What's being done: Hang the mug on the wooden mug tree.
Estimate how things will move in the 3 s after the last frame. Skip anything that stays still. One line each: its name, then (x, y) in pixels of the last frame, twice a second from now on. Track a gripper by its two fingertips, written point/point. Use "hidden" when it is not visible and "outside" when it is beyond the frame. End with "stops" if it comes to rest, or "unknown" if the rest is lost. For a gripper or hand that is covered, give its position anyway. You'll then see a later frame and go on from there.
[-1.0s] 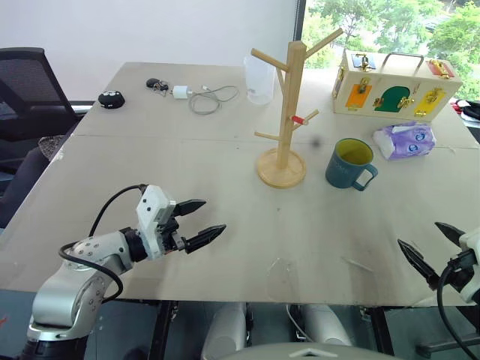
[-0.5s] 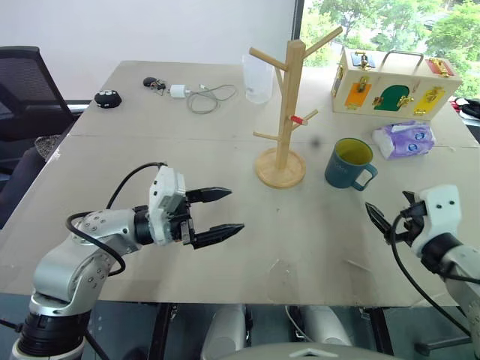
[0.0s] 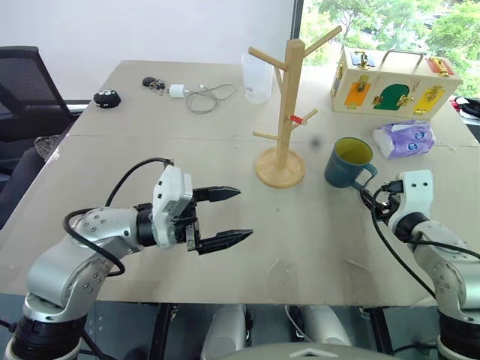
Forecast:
teal mug with yellow-green interior: (350, 164) (347, 162) (338, 160) (330, 158) (309, 155) (288, 148) (273, 146)
left gripper: (241, 192)/(253, 231) (239, 193)/(252, 231) (230, 183)/(246, 219) (221, 172)/(239, 208) (203, 174)/(222, 208) (191, 177)/(210, 211) (181, 179)/(203, 212)
right gripper: (360, 189)/(387, 184) (350, 182)/(371, 178) (352, 168)/(364, 162) (353, 154)/(358, 147) (335, 141)/(338, 134) (313, 132)/(317, 124) (299, 128)/(308, 113)

